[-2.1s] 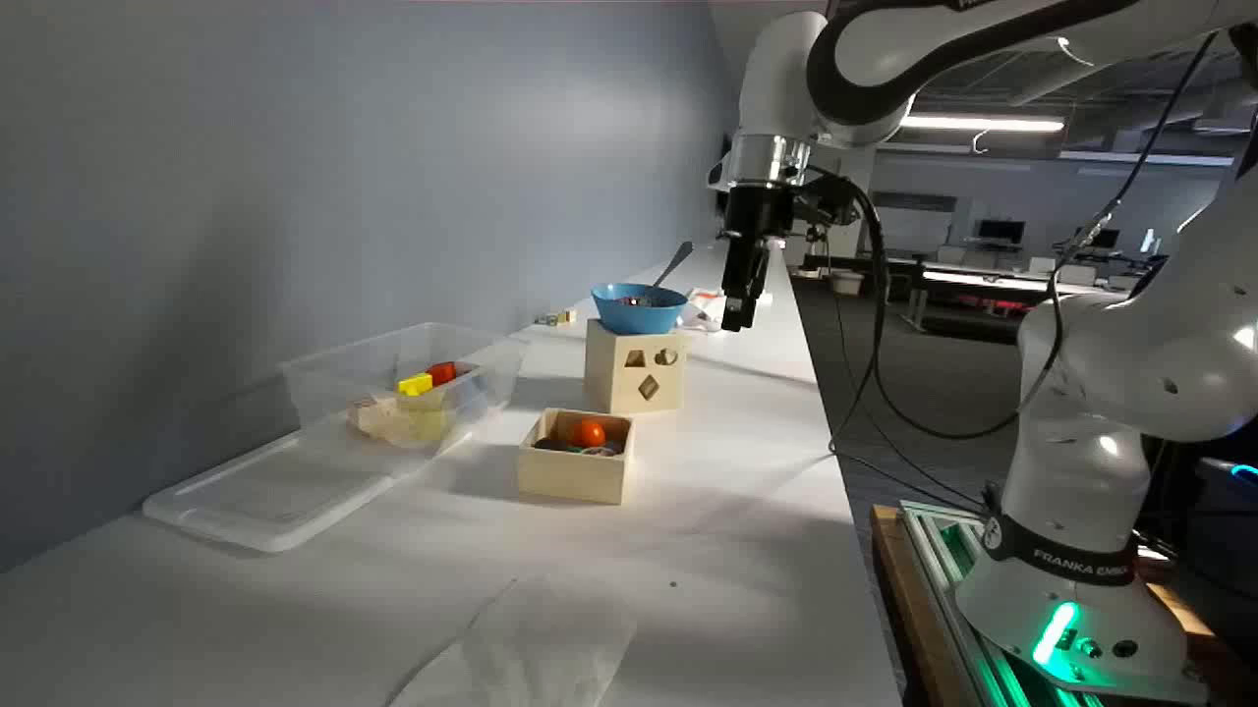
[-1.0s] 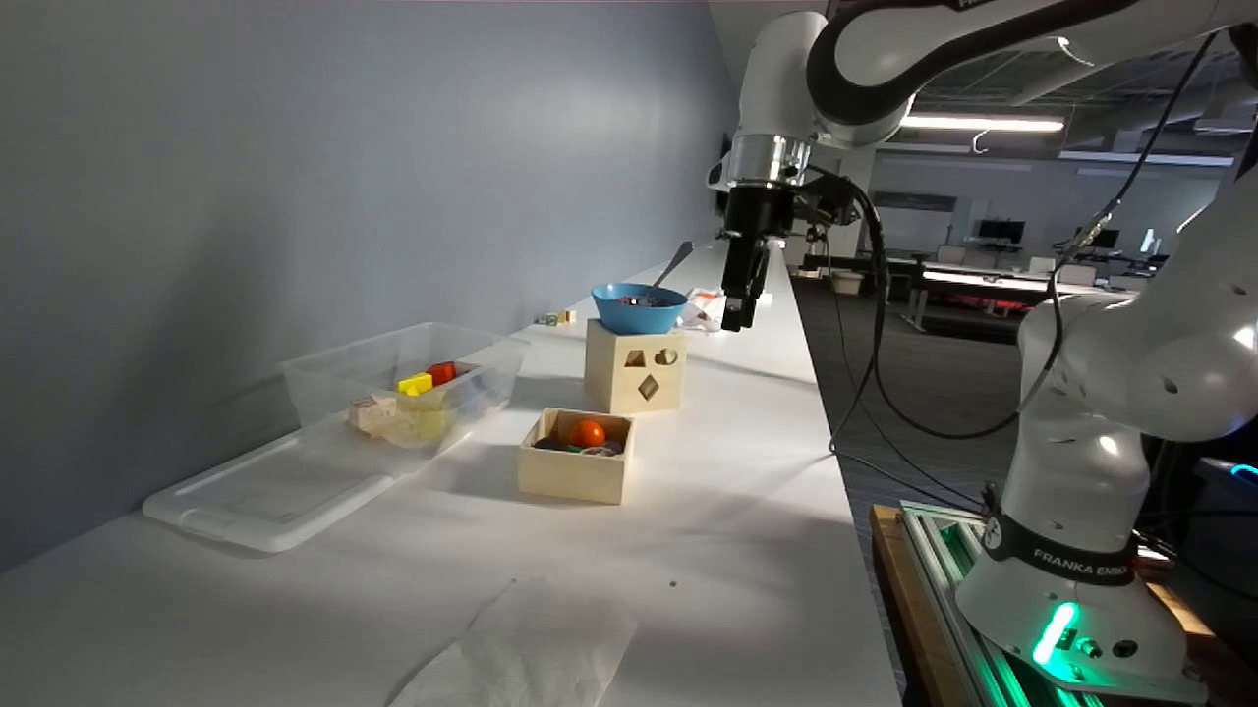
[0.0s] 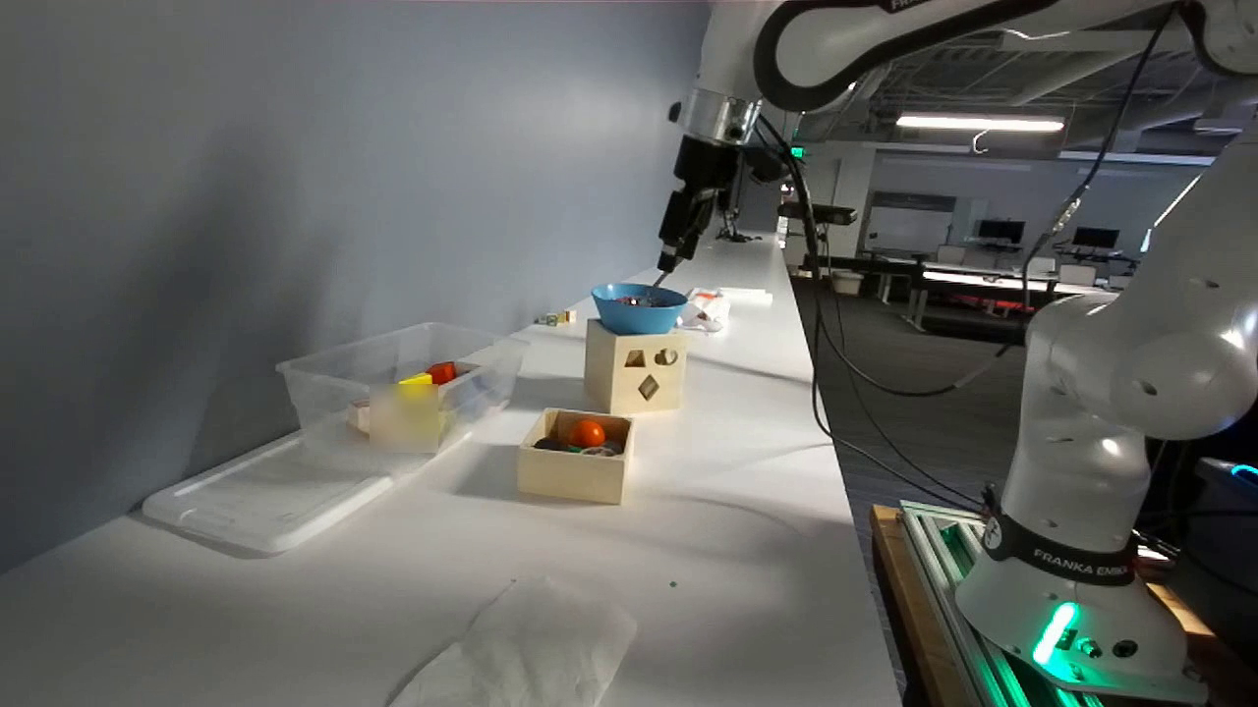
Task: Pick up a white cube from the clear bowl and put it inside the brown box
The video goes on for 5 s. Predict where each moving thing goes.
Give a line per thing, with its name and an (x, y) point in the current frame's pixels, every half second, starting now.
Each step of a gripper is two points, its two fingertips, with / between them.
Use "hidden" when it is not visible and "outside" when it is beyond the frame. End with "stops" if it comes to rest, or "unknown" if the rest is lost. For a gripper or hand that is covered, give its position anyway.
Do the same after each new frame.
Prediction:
gripper: (685, 258)/(666, 270) (646, 232)/(619, 241) (635, 230)/(606, 238) (558, 241)/(534, 251) (494, 227)/(475, 238) (485, 244)/(467, 255) (467, 321)/(435, 329) (467, 317)/(427, 319) (452, 341)/(409, 346) (442, 348)/(398, 355) (415, 370)/(370, 385)

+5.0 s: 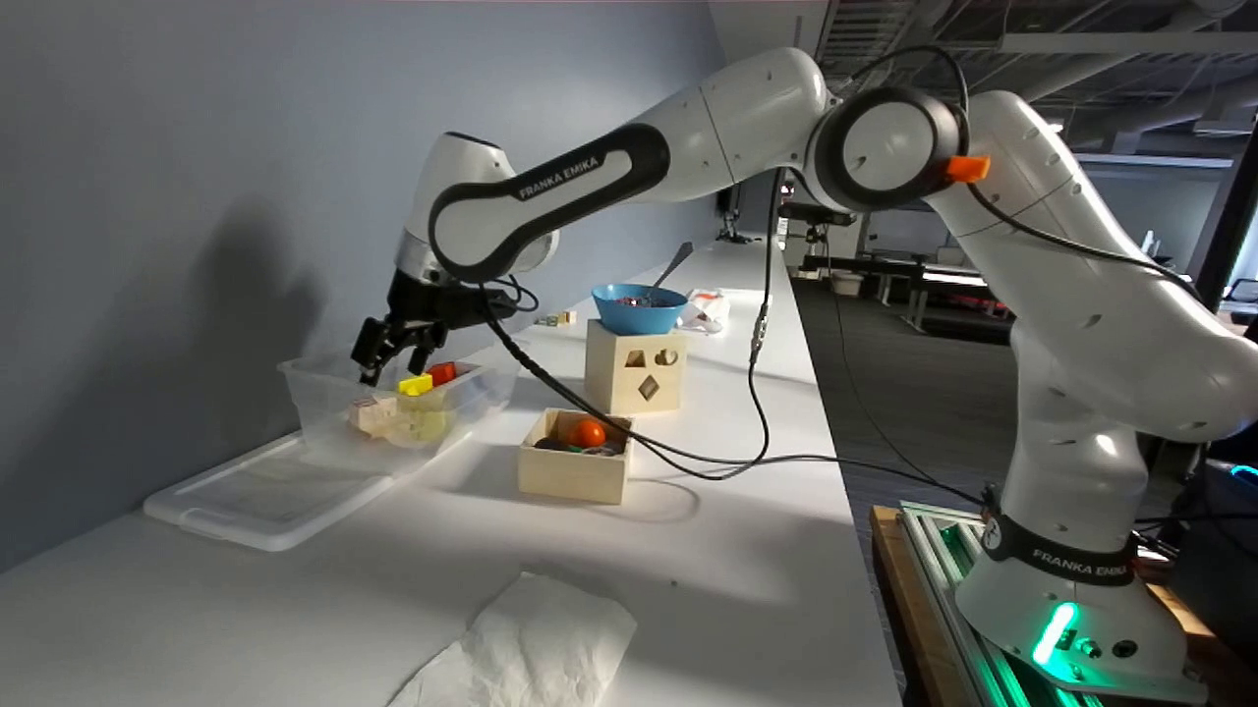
white cube: (371, 414) (371, 414) (369, 414) (364, 414) (373, 400) (394, 374) (436, 350) (490, 334) (555, 353) (606, 395) (589, 417)
gripper: (415, 370)/(370, 385) (389, 382)/(341, 399) (389, 394)/(339, 411) (377, 410)/(332, 425) (370, 391)/(331, 402) (393, 369)/(357, 380) (433, 337)/(397, 342) (495, 328)/(467, 338) (554, 338)/(533, 348) (613, 389)/(598, 400) (587, 390)/(571, 404)

